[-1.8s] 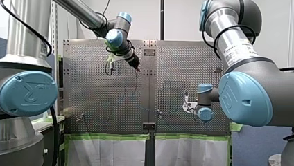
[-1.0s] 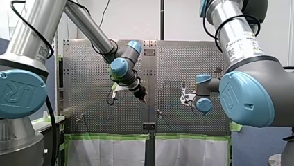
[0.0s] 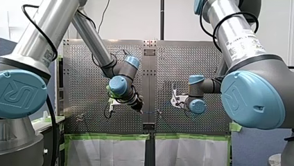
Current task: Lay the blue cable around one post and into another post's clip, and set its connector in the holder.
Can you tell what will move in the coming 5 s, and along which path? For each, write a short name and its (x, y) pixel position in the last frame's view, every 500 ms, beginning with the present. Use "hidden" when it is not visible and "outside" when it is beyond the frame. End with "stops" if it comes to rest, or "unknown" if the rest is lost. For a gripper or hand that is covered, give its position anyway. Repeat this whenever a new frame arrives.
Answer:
robot's left gripper: (141, 107) (142, 113) (147, 110) (151, 106) (156, 105) (160, 100) (157, 104) (159, 107) (155, 103) (153, 102) (150, 105)
robot's right gripper: (185, 98) (182, 96) (177, 96) (176, 94) (175, 89) (176, 89) (177, 89) (177, 88) (177, 89) (178, 90) (184, 93)

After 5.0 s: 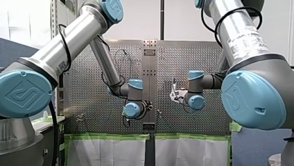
blue cable with connector: (142, 108) (144, 111) (145, 113) (146, 115) (146, 115) (146, 115) (147, 115) (147, 115) (147, 113) (147, 112) (147, 111)
robot's left gripper: (150, 105) (152, 110) (152, 115) (148, 116) (151, 114) (150, 116) (151, 114) (149, 114) (152, 116) (152, 117) (154, 112)
robot's right gripper: (184, 93) (187, 101) (187, 108) (190, 117) (192, 118) (193, 117) stops

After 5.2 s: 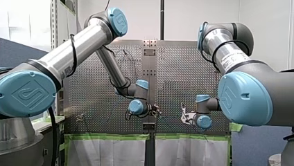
robot's left gripper: (155, 111) (156, 111) (160, 110) (163, 109) (163, 110) (163, 109) (163, 110) (160, 109) (152, 102) (143, 100) (132, 88)
robot's right gripper: (194, 116) (194, 116) (194, 115) (194, 116) (194, 116) (194, 116) (194, 115) (194, 106) (192, 108) (192, 112) (192, 112)

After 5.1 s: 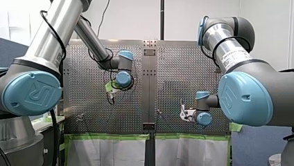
robot's left gripper: (129, 85) (122, 70) (112, 58) (112, 51) (113, 55) (116, 56) (116, 59) (115, 61) stops
robot's right gripper: (192, 112) (192, 112) (192, 113) (192, 113) (192, 113) (192, 112) (192, 113) (193, 112) (194, 112) (196, 108) (200, 100)

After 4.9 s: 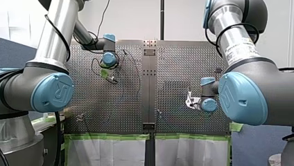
blue cable with connector: (149, 113) (152, 113) (156, 113) (159, 113) (161, 113) (162, 113) stops
robot's right gripper: (199, 103) (202, 86) (207, 69) (213, 62) (220, 64) (222, 65) (222, 68) (222, 68) (221, 71) stops

